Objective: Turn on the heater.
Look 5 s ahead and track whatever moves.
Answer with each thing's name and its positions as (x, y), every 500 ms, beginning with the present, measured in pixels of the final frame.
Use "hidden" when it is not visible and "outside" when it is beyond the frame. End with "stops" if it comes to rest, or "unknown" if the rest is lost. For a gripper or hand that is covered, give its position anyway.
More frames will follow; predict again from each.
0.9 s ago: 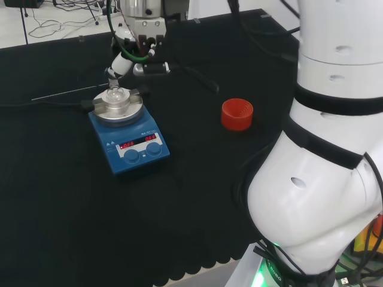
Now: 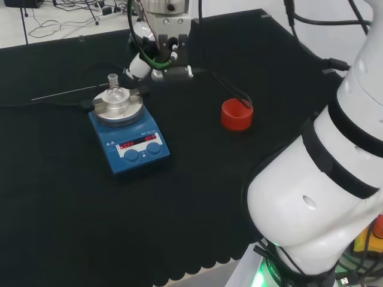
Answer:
robot's hand: (131, 63) (144, 96) (147, 118) (148, 130) (144, 141) (145, 145) (147, 146) (147, 146) (150, 147) (150, 150) (150, 151)

